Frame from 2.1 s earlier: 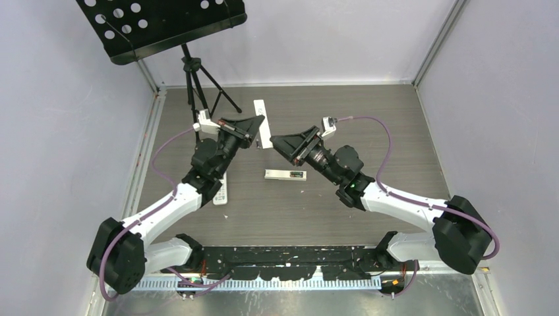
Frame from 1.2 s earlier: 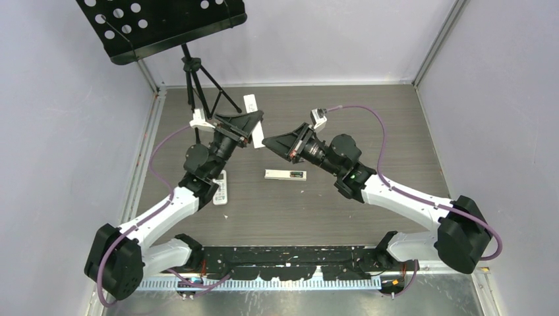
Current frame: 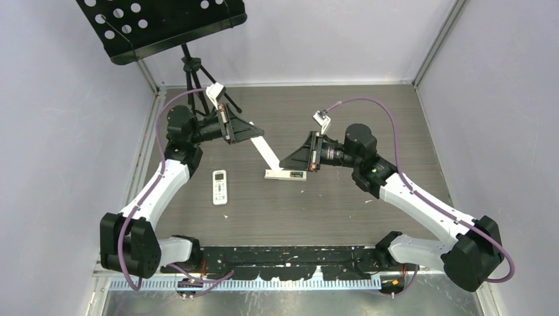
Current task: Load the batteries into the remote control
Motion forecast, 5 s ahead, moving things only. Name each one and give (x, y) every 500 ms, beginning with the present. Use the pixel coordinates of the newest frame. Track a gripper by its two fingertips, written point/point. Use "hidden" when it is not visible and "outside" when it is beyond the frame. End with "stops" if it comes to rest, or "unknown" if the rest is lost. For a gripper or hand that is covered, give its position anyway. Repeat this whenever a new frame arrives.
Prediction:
long white remote back cover: (264, 147) (262, 141) (261, 138) (264, 143) (285, 164) (285, 173) (285, 170) (286, 173) stops
robot's left gripper: (263, 131)/(263, 131) (257, 126)/(257, 125) (253, 121)/(253, 121) (253, 133)/(255, 123) (244, 168)/(257, 158) (252, 180)/(261, 172) (254, 181)/(262, 173) (257, 179)/(265, 172) (263, 176)/(271, 172) stops
robot's right gripper: (280, 164)/(280, 164) (274, 150)/(278, 156) (274, 141)/(275, 144) (278, 145)/(278, 146) (296, 166)/(296, 166) (294, 168)/(294, 169) (294, 167)/(294, 167) (299, 170)/(299, 171) stops

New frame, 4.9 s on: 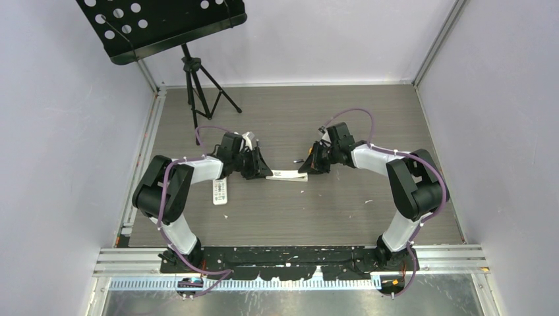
long white remote back cover: (286, 175) (288, 175) (289, 176) (290, 176) (290, 176) (289, 176) (289, 176) (288, 175) (288, 175) (290, 177) (322, 171)
slim white remote body: (286, 176) (288, 177) (289, 177) (290, 177) (290, 177) (289, 177) (289, 177) (288, 176) (288, 176) (290, 177) (322, 172)
robot's left gripper: (266, 176)/(272, 174) (267, 176)/(272, 174) (268, 176)/(273, 174) (268, 176)/(273, 174) (268, 176)/(273, 174) (269, 176)/(273, 175) (269, 175)/(273, 173) (258, 169)/(271, 166) (232, 161)/(254, 158) (216, 169)/(239, 164) (206, 183)/(229, 175)
robot's right gripper: (302, 172)/(302, 172) (302, 172)/(302, 172) (312, 173)/(318, 176) (312, 176)/(320, 179) (310, 178)/(311, 178) (309, 178)/(309, 179) (308, 178)/(308, 179) (295, 172)/(310, 170) (283, 176)/(295, 168) (283, 179)/(288, 174) (308, 159)/(316, 157)

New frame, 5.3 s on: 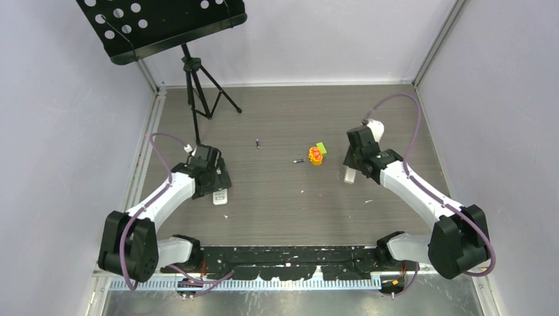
long white remote back cover: (354, 164) (358, 181) stops
slim white remote body: (354, 165) (358, 181) stops
white remote with screen and buttons: (220, 187) (220, 187) (227, 186) (270, 164) (279, 144) (279, 138) (278, 135) (276, 133) (275, 138) (275, 158) (272, 168)
robot's left gripper: (204, 194)/(227, 186) (213, 193)/(228, 188) (223, 191)/(235, 187) (272, 171)/(278, 168) (279, 147)/(281, 145) (279, 141)/(280, 139) (277, 140)/(279, 137) (276, 141)/(278, 136) (274, 143)/(276, 137) (275, 156)/(281, 147) (275, 164)/(277, 163)
robot's right gripper: (349, 159)/(357, 161) (355, 179)/(362, 182) (349, 178)/(367, 185) (308, 159)/(325, 162) (274, 159)/(283, 160) (270, 155)/(276, 156) (262, 152)/(267, 155) (261, 149)/(266, 152) (260, 153)/(266, 155) (270, 183)/(279, 179) (277, 193)/(286, 186)

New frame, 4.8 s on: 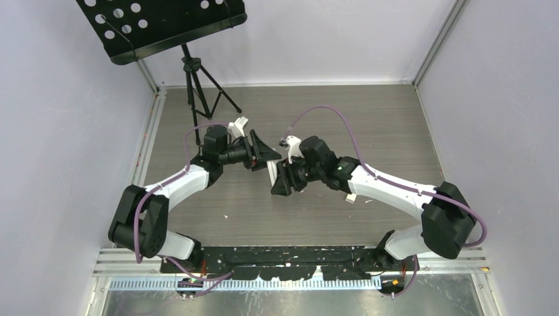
white remote with screen and buttons: (272, 168) (273, 167) (274, 157) (272, 150) (272, 153) (273, 159) (275, 168) (275, 182) stops
small white battery cover: (275, 177) (278, 176) (281, 169) (280, 160) (284, 162) (284, 166) (286, 174) (284, 187) stops
robot's left gripper: (276, 162)/(281, 156) (273, 162)/(275, 161) (270, 147)/(272, 146) (267, 140)/(268, 137) (263, 141)/(265, 137) (266, 151)/(266, 149) (268, 164)/(270, 163) (268, 180)/(272, 178) stops
robot's right gripper: (273, 191)/(282, 185) (275, 192)/(290, 183) (284, 164)/(293, 169) (278, 151)/(278, 153) (282, 153)/(282, 154) (279, 155)/(279, 156) (293, 155)/(299, 161) (287, 175)/(294, 182) (283, 184)/(290, 190) (283, 181)/(288, 186) (283, 181)/(288, 186)

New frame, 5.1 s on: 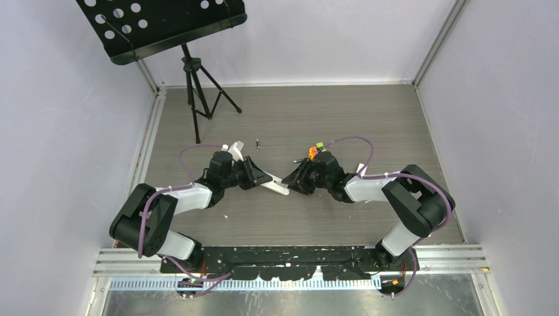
white remote with screen and buttons: (273, 183) (272, 181) (270, 178) (270, 178) (269, 178) (271, 179) (275, 180) (282, 177) (288, 171) (288, 166) (282, 165)
small white battery cover: (282, 187) (281, 185) (278, 182) (278, 181) (278, 179) (285, 183) (292, 189) stops
robot's left gripper: (268, 180)/(271, 178) (268, 179)/(271, 178) (267, 175)/(270, 174) (267, 173)/(271, 172) (265, 173)/(269, 172) (263, 170)/(268, 169) (266, 174)/(270, 175) (282, 179)/(283, 182) (287, 169)/(289, 174) (292, 151)/(293, 152) (292, 151)/(292, 152)
robot's right gripper: (283, 181)/(288, 186) (282, 181)/(287, 186) (280, 176)/(283, 181) (280, 177)/(283, 181) (282, 176)/(285, 180) (295, 177)/(299, 181) (291, 175)/(305, 178) (282, 204)/(288, 197) (279, 200)/(281, 197) (279, 186)/(281, 184) (276, 183)/(284, 179)

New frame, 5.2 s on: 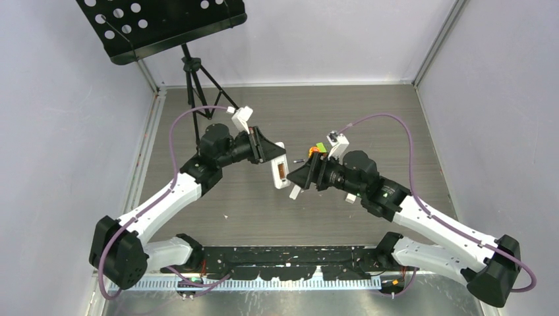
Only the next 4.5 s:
white remote with screen and buttons: (279, 165) (265, 159) (254, 156) (249, 158) (254, 160) (265, 161) (271, 162) (273, 163) (273, 164) (275, 159)
small dark battery: (299, 161) (299, 161) hidden hidden hidden (275, 161) (275, 163) (276, 166) (277, 166) (278, 162)
robot's left gripper: (281, 149)/(284, 149) (265, 144)/(269, 145) (253, 141)/(257, 142) (248, 143)/(253, 143) (251, 144)/(256, 144) (265, 146)/(269, 144) (270, 147)/(273, 145) (273, 151)/(275, 148) (274, 151)/(277, 148) (275, 145)/(278, 142)
robot's right gripper: (288, 175)/(302, 174) (302, 159)/(315, 153) (296, 163)/(304, 155) (297, 162)/(301, 156) (299, 158)/(299, 157) (279, 147)/(279, 147) (274, 157)/(275, 157) (276, 163)/(278, 162) (277, 169)/(285, 164) (287, 156)/(303, 162)

